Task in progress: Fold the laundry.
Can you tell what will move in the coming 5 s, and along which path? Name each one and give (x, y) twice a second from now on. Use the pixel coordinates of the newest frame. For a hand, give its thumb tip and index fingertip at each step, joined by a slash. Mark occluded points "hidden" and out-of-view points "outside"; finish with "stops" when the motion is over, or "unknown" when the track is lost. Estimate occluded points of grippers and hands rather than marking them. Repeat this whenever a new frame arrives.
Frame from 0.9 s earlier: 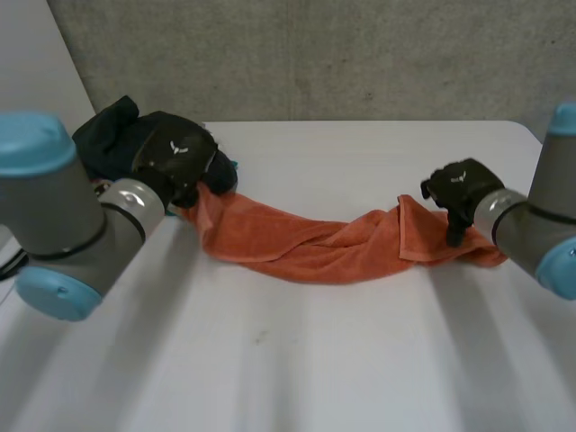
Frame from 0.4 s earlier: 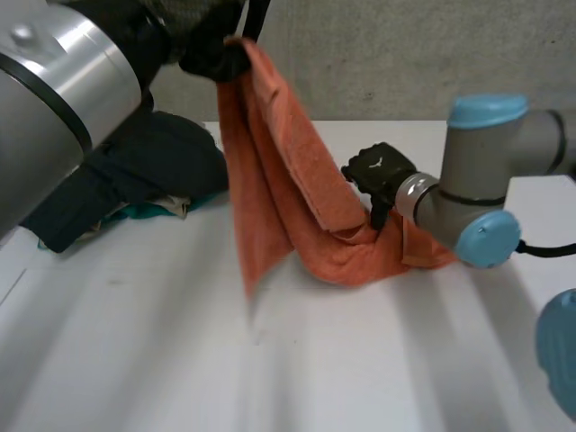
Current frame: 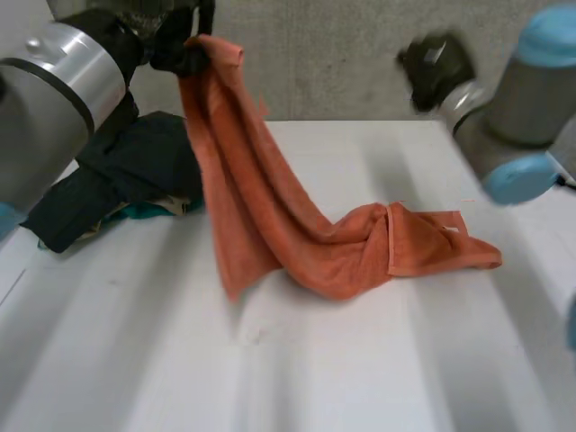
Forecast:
orange towel: (301, 207) (292, 225) (296, 174) (302, 176) (311, 215) (313, 238) (308, 239) (308, 239) (309, 239) (311, 238) (313, 238)
black garment: (133, 169) (133, 169) (133, 169) (133, 169) (133, 169) (133, 169) (123, 165) (98, 153) (84, 147) stops
teal garment: (144, 203) (144, 203) (144, 203) (144, 203) (144, 203) (144, 203) (136, 201) (118, 195) (106, 192) stops
beige garment: (151, 196) (151, 196) (151, 196) (151, 196) (151, 196) (151, 196) (143, 192) (124, 180) (110, 174) (107, 176) (104, 178)
left black-gloved robot hand: (205, 59)/(203, 36) (176, 108)/(184, 87) (173, 126)/(173, 107) (180, 173)/(184, 152) (195, 241)/(211, 214) (201, 235)/(221, 198) (186, 163)/(201, 121) (160, 157)/(172, 126) (155, 181)/(169, 150) (182, 250)/(205, 202) (209, 319)/(241, 255)
right black-gloved robot hand: (419, 108)/(400, 61) (373, 208)/(348, 157) (415, 135)/(400, 100) (430, 150)/(416, 117) (426, 222)/(407, 182) (424, 268)/(402, 222) (427, 272)/(404, 222) (432, 271)/(407, 217) (435, 274)/(407, 215) (433, 281)/(402, 220) (432, 289)/(397, 225)

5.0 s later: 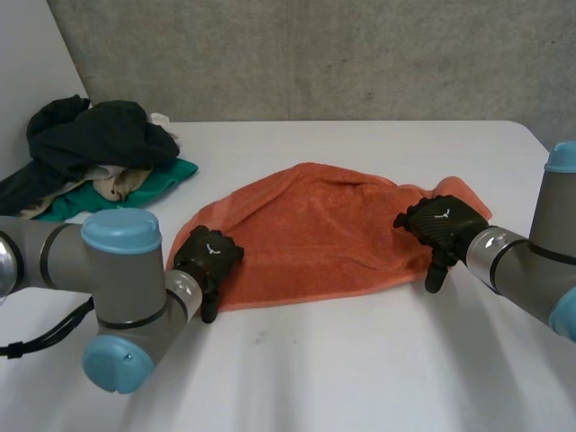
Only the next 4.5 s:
orange towel: (313, 238) (328, 228) (315, 200) (288, 185) (311, 236) (317, 122) (331, 111) (344, 199) (336, 233) (328, 264)
left black-gloved robot hand: (209, 319)/(241, 255) (211, 272)/(235, 230) (221, 148)/(226, 124) (266, 74)/(265, 45) (205, 155)/(210, 136) (160, 75)/(166, 69) (156, 90)/(162, 80) (153, 202)/(163, 182) (138, 235)/(153, 214) (143, 233)/(160, 211)
right black-gloved robot hand: (432, 289)/(397, 225) (432, 287)/(397, 222) (462, 271)/(428, 222) (432, 273)/(432, 234) (492, 228)/(478, 205) (535, 105)/(524, 87) (510, 136)/(503, 114) (496, 252)/(485, 229) (535, 265)/(514, 245) (540, 253)/(510, 234)

